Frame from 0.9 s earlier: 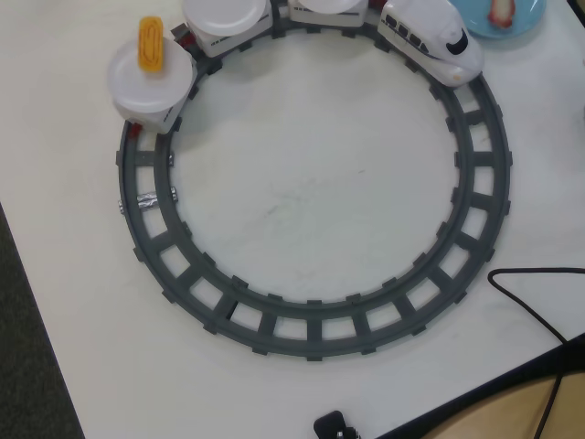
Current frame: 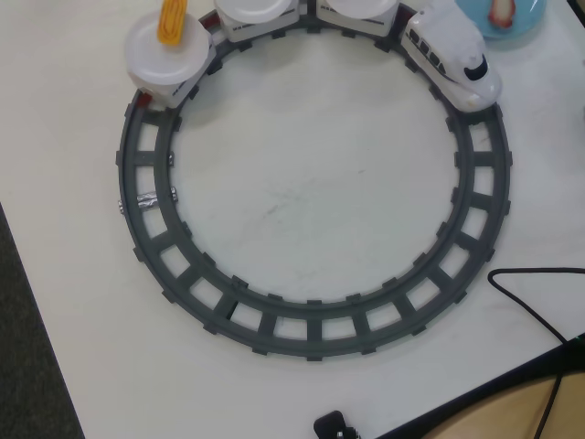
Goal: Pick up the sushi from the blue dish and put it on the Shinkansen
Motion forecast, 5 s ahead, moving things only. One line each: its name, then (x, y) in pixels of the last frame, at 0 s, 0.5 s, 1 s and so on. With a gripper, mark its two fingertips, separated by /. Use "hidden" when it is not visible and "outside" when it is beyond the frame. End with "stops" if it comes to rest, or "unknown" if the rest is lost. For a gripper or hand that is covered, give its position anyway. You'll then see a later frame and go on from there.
white Shinkansen toy locomotive: (452, 56) (461, 70) (470, 84) (477, 100) (483, 117) (488, 135) (490, 153) (492, 170) (490, 187) (486, 204) (478, 220)
white train car with plate: (357, 6) (375, 11) (392, 15) (408, 21) (423, 30) (438, 38) (450, 48) (461, 61) (472, 74) (481, 89) (487, 104)
white train car with plate: (257, 7) (274, 5) (291, 3) (308, 2) (325, 2) (342, 3) (358, 5) (373, 8) (390, 13) (406, 19) (420, 27)
white train car with plate: (169, 58) (182, 46) (195, 34) (209, 25) (224, 18) (240, 12) (256, 7) (273, 4) (290, 3) (308, 2) (323, 2)
orange salmon sushi: hidden hidden hidden hidden hidden (432, 3) (446, 13) (459, 27) (471, 41) (482, 57) (490, 74)
yellow egg sushi: (172, 18) (186, 12) (200, 5) (208, 1) hidden hidden hidden hidden hidden hidden hidden
white robot gripper: outside outside outside outside outside (517, 19)/(521, 1) (502, 22)/(503, 0) (501, 17)/(503, 1) outside outside outside

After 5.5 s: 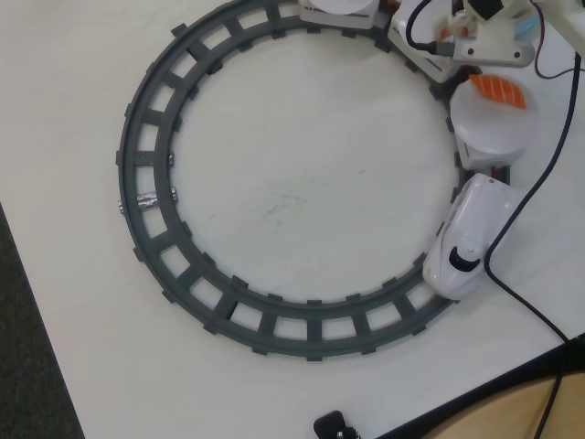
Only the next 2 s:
red and white octopus sushi: (452, 26) (460, 39) (469, 53) (477, 68) (485, 83)
white Shinkansen toy locomotive: (470, 236) (460, 250) (451, 264) (438, 277) (426, 289)
white train car with plate: (493, 120) (496, 137) (499, 154) (497, 171) (495, 187)
white train car with plate: (434, 36) (447, 46) (460, 57) (469, 70) (479, 83)
white train car with plate: (339, 3) (355, 5) (371, 7) (387, 12) (403, 16)
orange salmon sushi: (498, 91) (503, 108) (508, 125) (509, 144) (509, 163)
white robot gripper: (451, 35)/(455, 15) (477, 27)/(479, 7) (503, 20)/(503, 0) (538, 67)/(530, 39) (574, 114)/(558, 79)

